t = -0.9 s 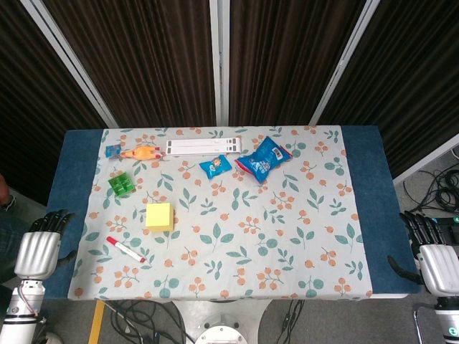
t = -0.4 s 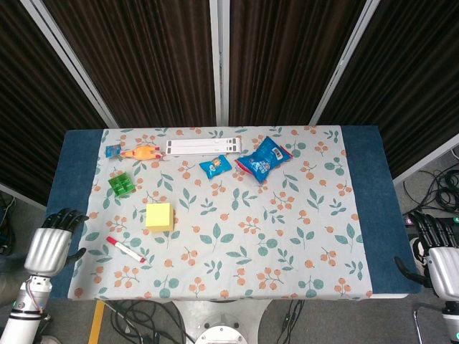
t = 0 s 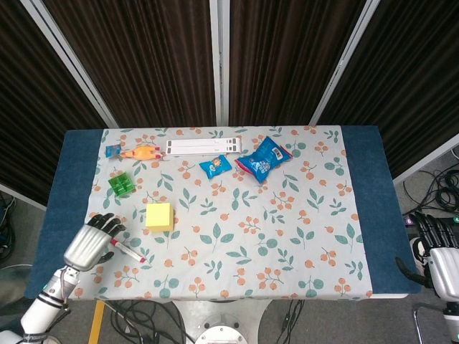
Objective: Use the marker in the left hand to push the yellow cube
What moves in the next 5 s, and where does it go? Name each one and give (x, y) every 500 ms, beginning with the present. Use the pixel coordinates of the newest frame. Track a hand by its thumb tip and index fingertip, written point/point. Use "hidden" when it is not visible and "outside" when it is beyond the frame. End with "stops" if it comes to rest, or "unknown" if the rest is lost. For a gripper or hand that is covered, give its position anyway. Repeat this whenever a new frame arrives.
red and white marker: (126, 249) (126, 249) (126, 249) (126, 249) (126, 248) (125, 247) (123, 239) (125, 227) (134, 222) (149, 215) (162, 207)
yellow cube: (160, 217) (160, 217) (160, 217) (160, 217) (160, 217) (160, 217) (160, 217) (160, 217) (166, 215) (180, 210) (193, 203)
left robot hand: (113, 253)/(125, 229) (125, 251)/(136, 234) (127, 250)/(136, 237) (128, 250)/(136, 238) (127, 250)/(134, 238) (125, 250)/(132, 238) (122, 242)/(128, 229) (123, 231)/(128, 217) (134, 227)/(139, 213) (148, 220)/(155, 206) (162, 211)/(169, 198)
right robot hand: (397, 258)/(410, 214) (396, 258)/(410, 214) (396, 258)/(410, 215) (398, 259)/(411, 216) (398, 259)/(411, 216) (397, 259)/(411, 216) (399, 258)/(413, 215) (402, 257)/(417, 214) (404, 258)/(420, 215) stops

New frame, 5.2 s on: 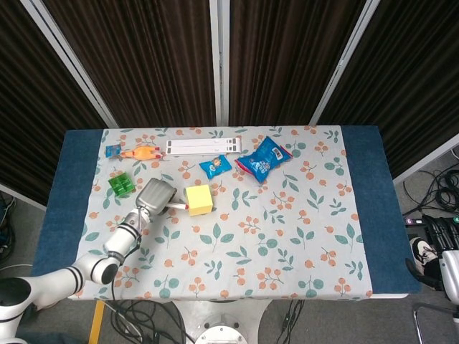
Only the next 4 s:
red and white marker: (168, 204) (172, 200) (172, 197) (189, 196) (207, 199) (212, 196) (191, 196) (157, 215) (159, 207)
yellow cube: (199, 200) (206, 197) (209, 197) (220, 197) (237, 197) (243, 194) (240, 196) stops
left robot hand: (168, 208)/(174, 195) (172, 204)/(178, 191) (172, 200)/(178, 188) (189, 200)/(195, 188) (207, 203)/(214, 191) (213, 199)/(220, 188) (191, 199)/(197, 186) (156, 219)/(163, 205) (151, 216)/(157, 192)
right robot hand: (407, 259)/(422, 216) (407, 260)/(423, 217) (409, 260)/(426, 218) (411, 261)/(428, 218) (412, 261)/(430, 219) (413, 262)/(432, 219) (410, 261)/(427, 218) (407, 259)/(422, 216) (410, 260)/(426, 218)

